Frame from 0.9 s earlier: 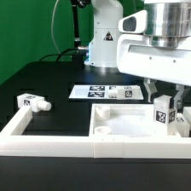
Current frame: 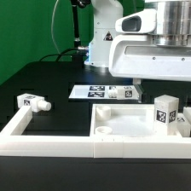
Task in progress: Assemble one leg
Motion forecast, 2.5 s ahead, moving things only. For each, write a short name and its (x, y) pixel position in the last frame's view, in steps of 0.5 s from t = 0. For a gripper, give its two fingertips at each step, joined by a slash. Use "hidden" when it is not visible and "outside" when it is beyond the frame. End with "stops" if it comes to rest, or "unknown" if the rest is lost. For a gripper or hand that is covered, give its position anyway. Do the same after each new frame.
white square tabletop: (132, 123) (132, 123) (130, 123) (130, 123) (133, 121) (137, 120)
white table leg: (181, 124) (181, 124) (180, 124) (180, 124) (183, 126) (188, 132)
gripper: (147, 103)/(186, 106) (149, 105)/(184, 104) (156, 106)/(175, 104) (157, 105)/(172, 104) (156, 104)/(173, 106) (157, 100)/(173, 103)

